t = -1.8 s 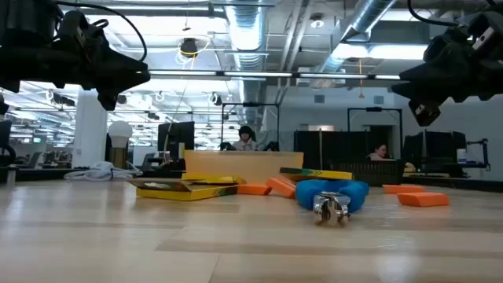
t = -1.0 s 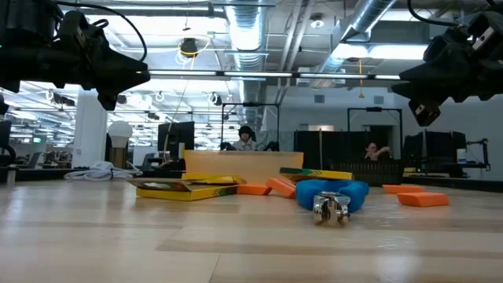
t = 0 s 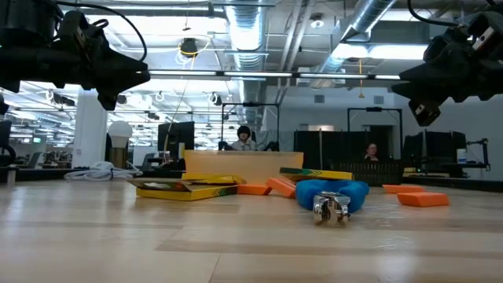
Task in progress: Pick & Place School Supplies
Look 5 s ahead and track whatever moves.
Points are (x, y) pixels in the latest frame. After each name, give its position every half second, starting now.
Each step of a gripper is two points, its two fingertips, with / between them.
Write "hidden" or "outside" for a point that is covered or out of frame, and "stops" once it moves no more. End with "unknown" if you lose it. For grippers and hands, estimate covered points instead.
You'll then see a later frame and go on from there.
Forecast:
robot's left gripper: (152, 80)/(150, 71) (152, 79)/(150, 70) (153, 74)/(150, 68) (152, 48)/(149, 41) (148, 32)/(144, 23) (150, 35)/(147, 22) (202, 35)/(201, 23) (228, 85)/(227, 80) (222, 85)/(218, 81) (213, 125)/(208, 123) (209, 153)/(205, 153)
robot's right gripper: (399, 79)/(393, 90) (399, 79)/(392, 90) (397, 40)/(389, 51) outside/(402, 4) outside/(399, 9) outside/(405, 1) outside outside outside outside outside

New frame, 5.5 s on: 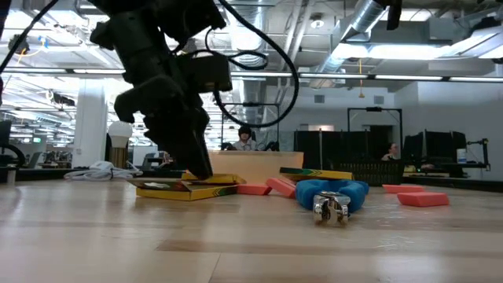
yellow crayon box: (214, 179) (214, 179) (213, 180) (235, 150) (256, 120) (254, 124) (237, 151) hidden hidden hidden hidden
robot's left gripper: (209, 176)/(206, 178) (209, 186)/(208, 188) (213, 185)/(213, 185) (255, 95)/(255, 95) (260, 80)/(260, 80) (243, 96)/(243, 96) (240, 127)/(244, 125) (242, 100)/(249, 94) (223, 100)/(219, 97) (197, 144)/(183, 143) (190, 161)/(175, 163)

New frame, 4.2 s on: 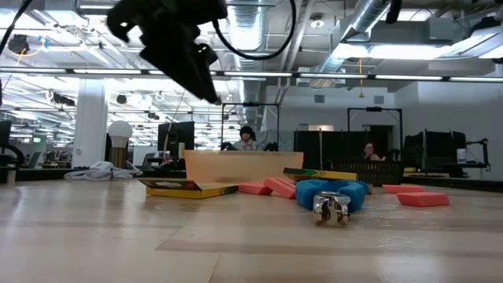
yellow crayon box: (190, 189) (190, 189) (190, 189) (199, 181) (220, 161) (238, 154) (253, 156) (268, 159) (276, 165) (278, 173) (279, 178)
robot's left gripper: (214, 104)/(204, 100) (192, 160)/(178, 162) (186, 161)/(169, 163) (181, 194)/(169, 202) (193, 180)/(193, 180) (261, 47)/(261, 47) (244, 78)/(244, 78) (250, 127)/(250, 126) (246, 101)/(251, 95) (253, 56)/(256, 45) (254, 75)/(256, 64)
robot's right gripper: outside outside outside outside outside outside outside outside outside outside (347, 36)/(348, 47)

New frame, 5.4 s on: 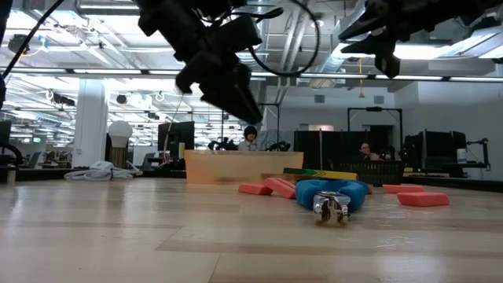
yellow crayon box: (320, 175) (320, 175) (320, 175) (320, 175) (344, 143) (343, 127) (301, 134) (259, 141) (253, 162) (248, 178) (248, 178)
robot's left gripper: (261, 120)/(256, 123) (277, 142)/(270, 153) (293, 137)/(289, 150) (295, 167)/(288, 184) (298, 160)/(297, 165) (322, 82)/(323, 83) (260, 99)/(260, 99) (237, 129)/(238, 131) (244, 84)/(251, 82) (262, 24)/(266, 5) (238, 52)/(247, 33)
robot's right gripper: (340, 38)/(341, 50) (338, 29)/(339, 41) (339, 29)/(339, 41) (339, 30)/(340, 42) (339, 30)/(340, 42) (336, 25)/(336, 37) (329, 6)/(329, 17) outside/(329, 10) outside/(329, 7) (330, 0)/(328, 13) (373, 69)/(373, 83)

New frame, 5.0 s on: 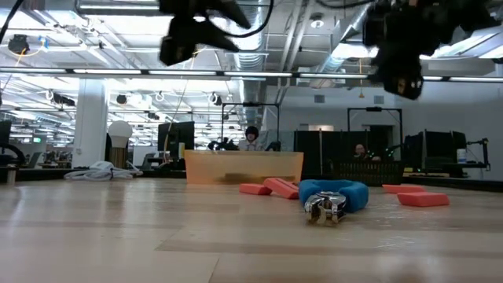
blue-handled can opener: (329, 188) (329, 188) (329, 188) (332, 188) (333, 188) (332, 180) (327, 141) (322, 101) (339, 99) (370, 122) (376, 136)
robot's left gripper: (238, 52)/(247, 33) (223, 49)/(233, 27) (203, 36)/(209, 10) (194, 29)/(198, 1) (196, 30)/(200, 3) (189, 46)/(192, 21) (182, 65)/(187, 43) (193, 61)/(199, 40) (202, 64)/(209, 45) (208, 64)/(216, 45) (210, 62)/(218, 43)
robot's right gripper: (373, 69)/(373, 83) (356, 117)/(363, 136) (327, 163)/(338, 175) (327, 135)/(339, 149) (349, 170)/(361, 180) (353, 190)/(363, 196) (345, 186)/(346, 187) (314, 111)/(315, 112) (369, 107)/(370, 108) (396, 130)/(397, 130) (400, 144)/(400, 144)

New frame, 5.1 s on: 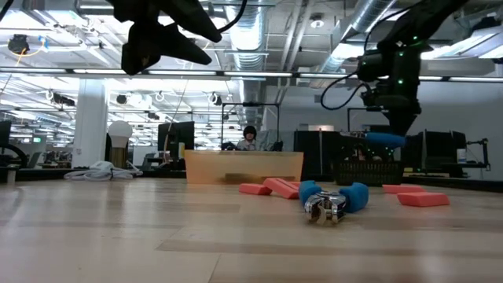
blue-handled can opener: (376, 138) (362, 139) (366, 147) (368, 148) (367, 154) (365, 162) stops
robot's left gripper: (211, 63)/(220, 44) (215, 63)/(224, 44) (217, 65)/(226, 47) (218, 67)/(227, 49) (218, 67)/(227, 49) (218, 67)/(227, 49) (218, 66)/(227, 49) (222, 70)/(231, 54) (218, 93)/(226, 81) (172, 115)/(179, 106) (157, 115)/(163, 105)
robot's right gripper: (395, 143)/(395, 143) (378, 142)/(378, 142) (381, 149)/(381, 149) (388, 153)/(388, 153) (384, 156)/(384, 156) (382, 155)/(383, 156) (381, 155)/(382, 156) (378, 136)/(376, 143) (381, 115)/(369, 125) (375, 94)/(358, 108) (362, 138)/(343, 149)

